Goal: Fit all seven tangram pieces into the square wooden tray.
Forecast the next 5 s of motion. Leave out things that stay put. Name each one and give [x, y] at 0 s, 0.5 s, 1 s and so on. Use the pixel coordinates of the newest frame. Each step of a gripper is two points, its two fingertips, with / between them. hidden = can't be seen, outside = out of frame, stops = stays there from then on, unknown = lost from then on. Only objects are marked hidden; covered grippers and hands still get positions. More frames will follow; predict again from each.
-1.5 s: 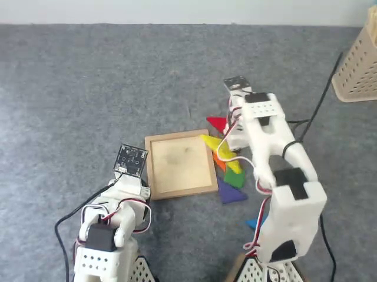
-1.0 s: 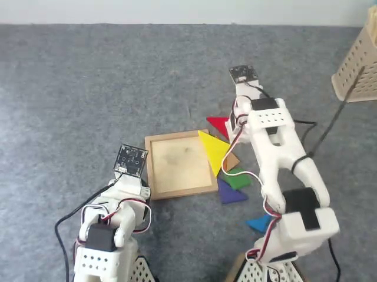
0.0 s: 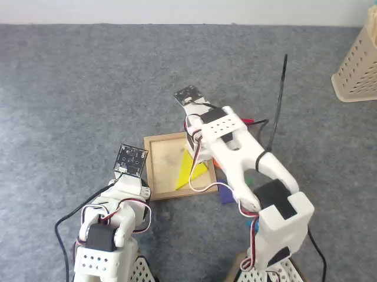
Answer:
yellow triangle: [190, 166] [187, 167] [185, 167] [185, 167] [186, 167] [185, 167] [193, 166] [212, 162] [224, 160] [222, 158] [208, 157]
square wooden tray: [181, 164] [180, 165] [180, 165] [180, 165] [181, 164] [180, 165] [187, 163] [205, 159] [216, 156] stops
red triangle: [234, 126] hidden hidden [238, 118] [238, 118] [238, 118] [239, 117] [243, 114] stops
orange parallelogram: [221, 159] [227, 158] [232, 158] hidden hidden hidden [247, 155] [259, 154] [267, 152] stops
green square: [239, 180] [238, 181] [237, 182] [239, 182] [240, 182] hidden hidden hidden [257, 180] stops
purple triangle: [229, 193] [229, 193] [229, 193] [229, 193] [229, 193] [229, 193] [234, 194] [245, 198] [252, 200] [252, 200] hidden
right gripper: [203, 157]/[209, 155] [210, 153]/[216, 150] [217, 148]/[223, 146] [211, 156]/[217, 153] [212, 156]/[218, 153] [210, 158]/[216, 156] [216, 159]/[222, 157] [234, 157]/[240, 156] [238, 154]/[244, 152] [227, 157]/[233, 154] [210, 158]/[215, 155]

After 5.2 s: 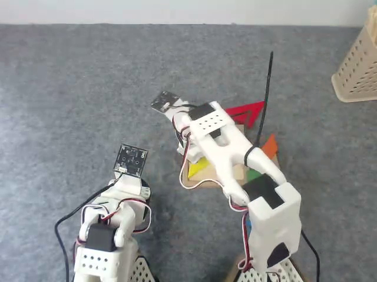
right gripper: [200, 157]/[204, 153] [197, 157]/[202, 153] [194, 156]/[199, 153] [220, 166]/[225, 163] [265, 182]/[271, 180] [278, 194]/[284, 193] [276, 197]/[282, 196] stops

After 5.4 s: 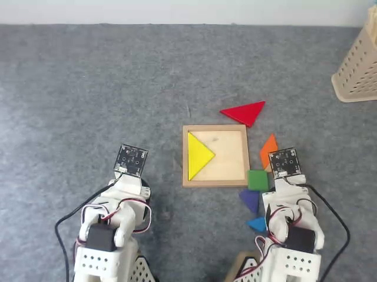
right gripper: [274, 200]/[280, 199] [274, 200]/[280, 199] [274, 200]/[280, 199] [274, 200]/[280, 199] [274, 200]/[280, 199] [274, 200]/[280, 199] [274, 200]/[280, 199] [274, 200]/[280, 199] [274, 200]/[280, 199] [276, 199]/[282, 198] [283, 190]/[289, 190]

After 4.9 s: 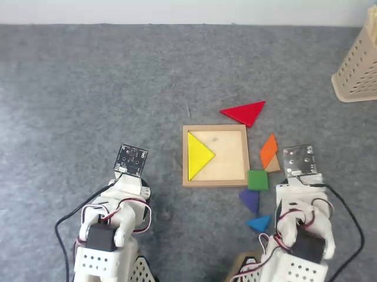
red triangle: [245, 113] [245, 113] [245, 113] [245, 113] [249, 115] [256, 118] [262, 121] [267, 129] [283, 132] [291, 131] [298, 129]
right gripper: [283, 195]/[289, 194] [283, 172]/[289, 170] [239, 120]/[253, 119] [233, 109]/[251, 110] [239, 106]/[259, 109] [254, 109]/[273, 112] [255, 108]/[274, 112] [249, 129]/[268, 130] [273, 133]/[293, 131] [276, 129]/[296, 128] [279, 125]/[299, 125]

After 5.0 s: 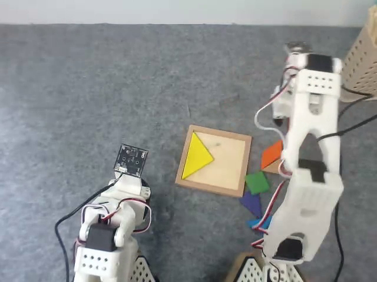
red triangle: [298, 129] [299, 130] [300, 131] [301, 131] [303, 133] [304, 133] [298, 130] [266, 141] [235, 147] [220, 149] [220, 151]
right gripper: [279, 125]/[299, 125] [281, 127]/[302, 125] [282, 130]/[305, 126] [285, 133]/[307, 127] [287, 139]/[309, 130] [289, 139]/[308, 131] [286, 132]/[303, 126] [254, 143]/[269, 136] [224, 146]/[239, 142] [208, 143]/[224, 144] [207, 141]/[223, 146]

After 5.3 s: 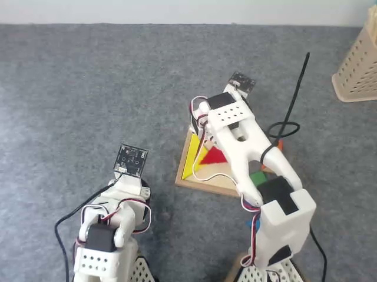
red triangle: [220, 153] [224, 153] [224, 153] [224, 153] [225, 153] [225, 151] [225, 146] stops
right gripper: [207, 140]/[223, 147] [211, 130]/[230, 129] [218, 144]/[233, 141] [225, 158]/[235, 153] [230, 170]/[236, 164] [225, 170]/[230, 165] [216, 156]/[221, 151] [225, 158]/[230, 153] [226, 148]/[231, 144] [227, 139]/[232, 135] [227, 133]/[233, 129]

